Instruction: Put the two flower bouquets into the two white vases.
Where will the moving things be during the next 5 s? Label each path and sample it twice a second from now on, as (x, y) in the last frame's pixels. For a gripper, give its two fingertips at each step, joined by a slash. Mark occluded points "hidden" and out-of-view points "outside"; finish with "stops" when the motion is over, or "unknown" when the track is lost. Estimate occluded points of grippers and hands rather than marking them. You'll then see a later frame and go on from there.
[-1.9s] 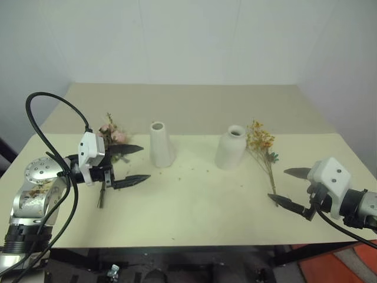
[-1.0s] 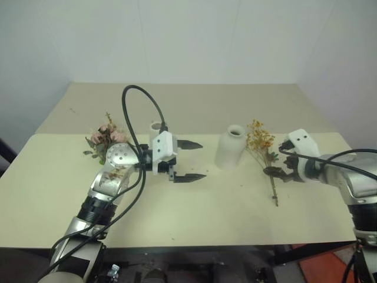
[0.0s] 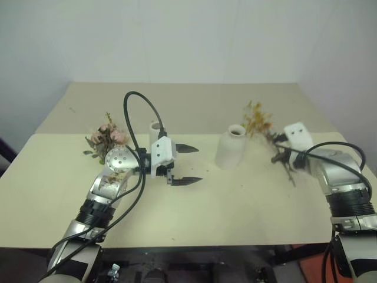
yellow flower bouquet: (266, 134) (308, 30) (281, 26) (264, 40) (254, 55) (240, 86) (238, 99) (239, 104) (242, 103) stops
left gripper: (199, 150)/(203, 179) (200, 138)/(206, 165) (197, 131)/(206, 158) (196, 129)/(207, 155) (197, 129)/(207, 156) (197, 128)/(207, 156) (171, 130)/(188, 153) (137, 140)/(162, 156) (105, 156)/(131, 160) (88, 164)/(115, 166) (95, 169)/(119, 172)
right gripper: (277, 155)/(272, 160) (296, 72)/(292, 72) (268, 69)/(264, 68) (252, 84)/(248, 83) (244, 98)/(240, 97) (246, 108)/(226, 108) (249, 125)/(227, 136) (239, 147)/(224, 171) (210, 153)/(202, 180) stops

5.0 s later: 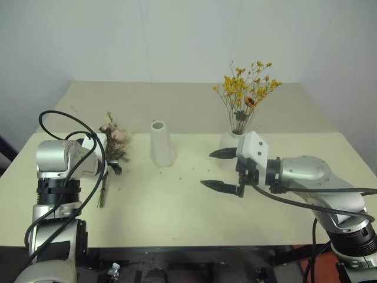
pink rose bouquet: (109, 150) (102, 117) (95, 84) (83, 35) (99, 18) (123, 27) (136, 34) (138, 35) (138, 36) (134, 38) (131, 37)
left gripper: (95, 169)/(119, 172) (98, 141)/(113, 143) (100, 113)/(108, 113) (96, 58)/(101, 58) (114, 41)/(119, 40) (136, 54)/(141, 54) (148, 63)/(152, 63) (149, 64)/(154, 64) (149, 65)/(154, 65) (146, 66)/(151, 67) (144, 66)/(149, 66)
right gripper: (209, 155)/(200, 181) (211, 151)/(202, 177) (214, 148)/(203, 173) (220, 145)/(207, 169) (227, 145)/(211, 168) (232, 146)/(215, 168) (236, 147)/(217, 168) (237, 146)/(219, 167) (237, 148)/(219, 168) stops

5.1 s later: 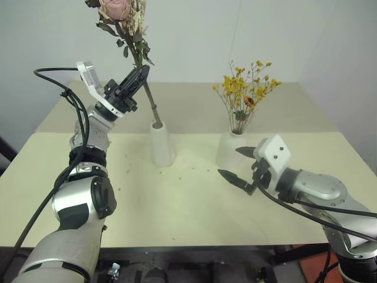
pink rose bouquet: (131, 37) (130, 36) (133, 38) (136, 44) (143, 56) (143, 63) (149, 69) (151, 73) (150, 86) stops
left gripper: (144, 65)/(149, 66) (144, 64)/(149, 64) (146, 66)/(150, 66) (148, 71)/(152, 71) (153, 83)/(157, 84) (153, 90)/(157, 91) (158, 98)/(162, 99) (158, 102)/(163, 104) (151, 108)/(165, 120) (136, 118)/(151, 135) (115, 131)/(128, 153)
right gripper: (235, 149)/(217, 169) (235, 150)/(217, 170) (235, 151)/(217, 171) (235, 152)/(217, 172) (235, 152)/(217, 172) (235, 152)/(217, 172) (235, 151)/(217, 171) (234, 150)/(216, 171) (234, 151)/(216, 171) (240, 153)/(222, 173) (250, 155)/(232, 175)

